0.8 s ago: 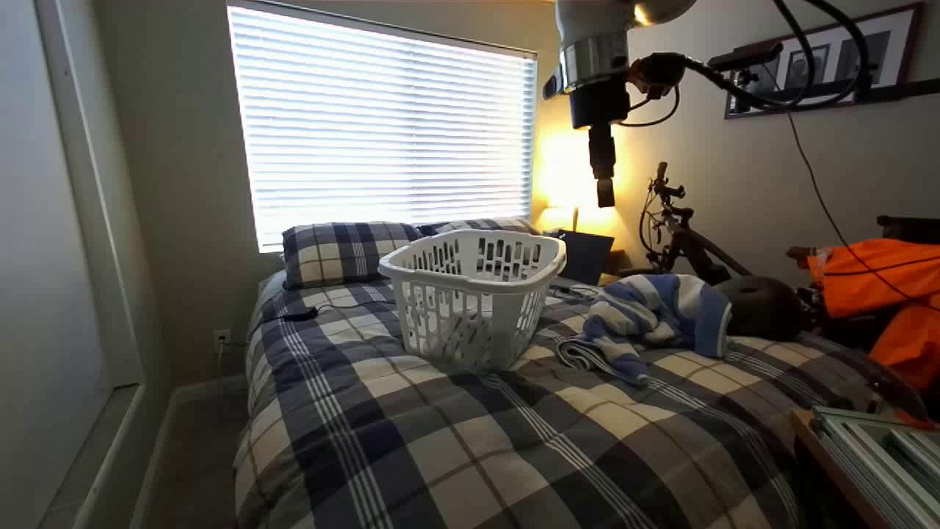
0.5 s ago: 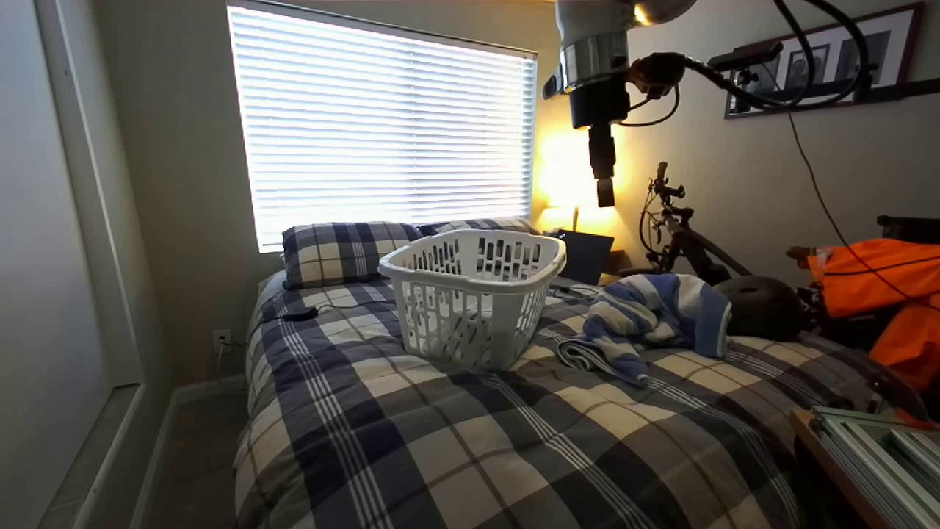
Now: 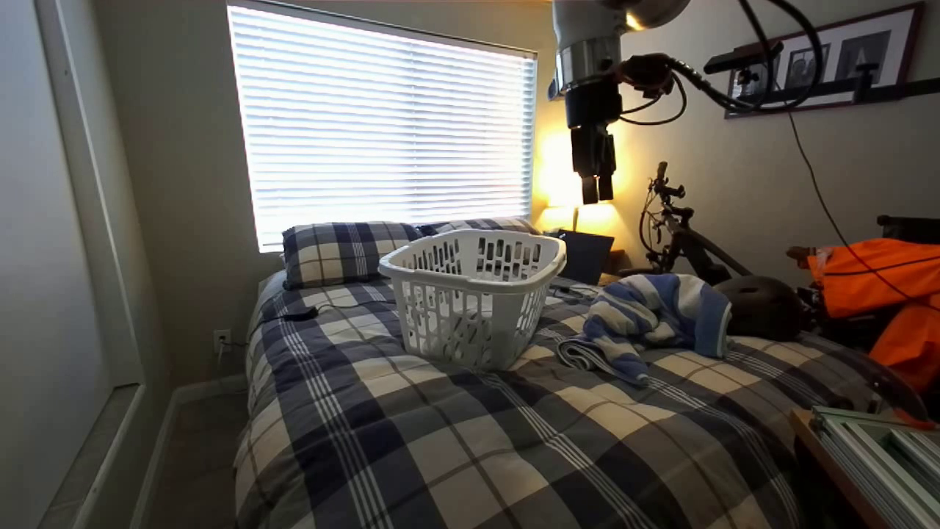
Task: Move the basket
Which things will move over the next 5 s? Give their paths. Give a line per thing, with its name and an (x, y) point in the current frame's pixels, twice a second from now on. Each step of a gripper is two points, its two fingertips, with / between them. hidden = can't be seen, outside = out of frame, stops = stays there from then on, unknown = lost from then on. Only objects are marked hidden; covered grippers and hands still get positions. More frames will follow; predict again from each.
gripper: (607, 201)/(593, 205) (608, 196)/(578, 198) (596, 204)/(559, 203) (576, 220)/(538, 217) (575, 222)/(537, 219) (571, 238)/(536, 232) (573, 261)/(542, 254) (571, 274)/(546, 268) (555, 277)/(545, 275) (541, 265)/(539, 265) (521, 241)/(520, 240)

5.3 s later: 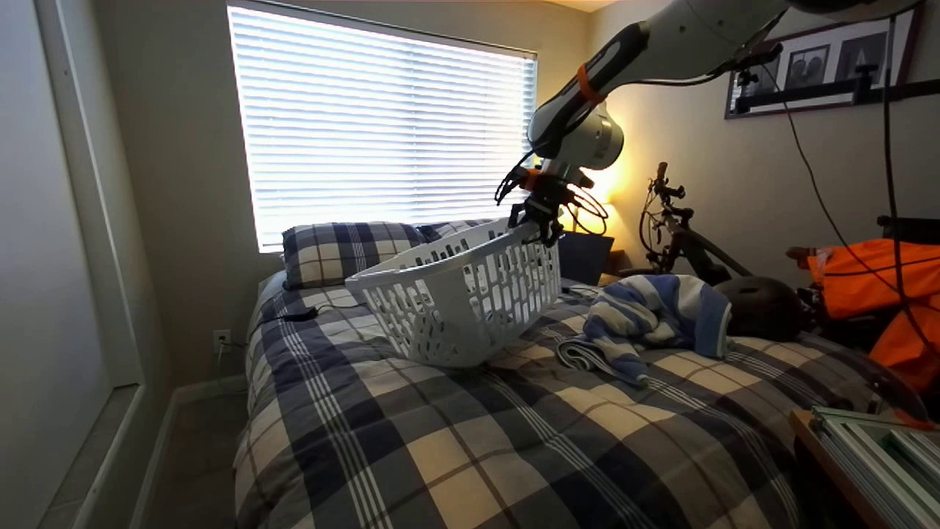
white plastic laundry basket: (463, 291) (475, 294) (473, 303) (471, 313) (468, 323) (476, 334) (486, 339) (494, 343) (501, 345) (515, 351) (532, 360)
gripper: (525, 249)/(523, 248) (536, 257)/(534, 257) (529, 276)/(527, 275) (534, 308)/(532, 307) (542, 316)/(539, 315) (567, 318)/(564, 317) (584, 327)/(581, 325) (592, 332)/(589, 331) (603, 337)/(590, 332) (679, 329)/(630, 331) (697, 290)/(639, 301)

